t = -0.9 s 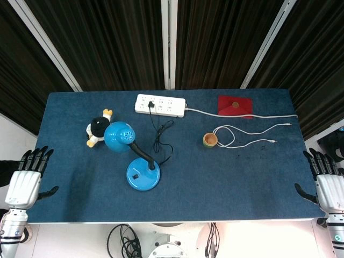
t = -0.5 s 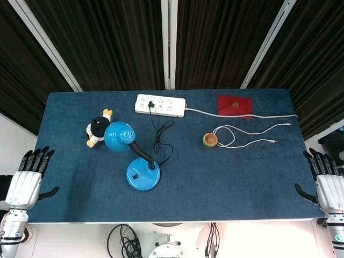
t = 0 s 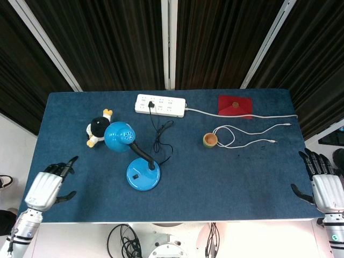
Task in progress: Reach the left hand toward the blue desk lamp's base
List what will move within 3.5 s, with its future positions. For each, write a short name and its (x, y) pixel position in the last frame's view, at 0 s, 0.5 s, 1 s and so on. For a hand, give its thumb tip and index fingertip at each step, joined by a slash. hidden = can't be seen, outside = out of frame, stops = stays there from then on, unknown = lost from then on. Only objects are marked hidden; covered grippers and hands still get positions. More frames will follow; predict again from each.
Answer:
left hand: (76, 192)/(77, 157) (111, 192)/(125, 169) (124, 196)/(141, 174) (118, 196)/(134, 176) (119, 196)/(134, 176) (96, 192)/(105, 167) (73, 189)/(75, 158) (49, 185)/(46, 149)

